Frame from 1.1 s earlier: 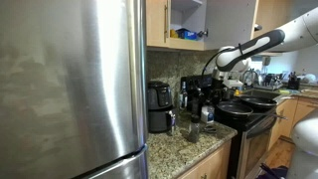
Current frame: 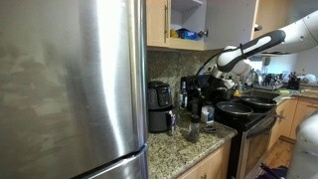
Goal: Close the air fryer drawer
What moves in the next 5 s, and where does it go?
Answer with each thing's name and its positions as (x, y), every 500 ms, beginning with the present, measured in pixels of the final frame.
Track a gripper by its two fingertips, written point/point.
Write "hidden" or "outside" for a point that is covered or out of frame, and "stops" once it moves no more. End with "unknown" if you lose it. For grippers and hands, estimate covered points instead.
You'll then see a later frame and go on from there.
gripper: (206, 97)/(202, 100) (193, 101)/(191, 106) (185, 103)/(184, 108) (180, 119)/(176, 125) (179, 119)/(175, 124) (179, 113)/(173, 119) (179, 113)/(171, 119) (171, 100)/(162, 101) (178, 108)/(169, 110) (179, 110)/(170, 112) (178, 120)/(168, 122)

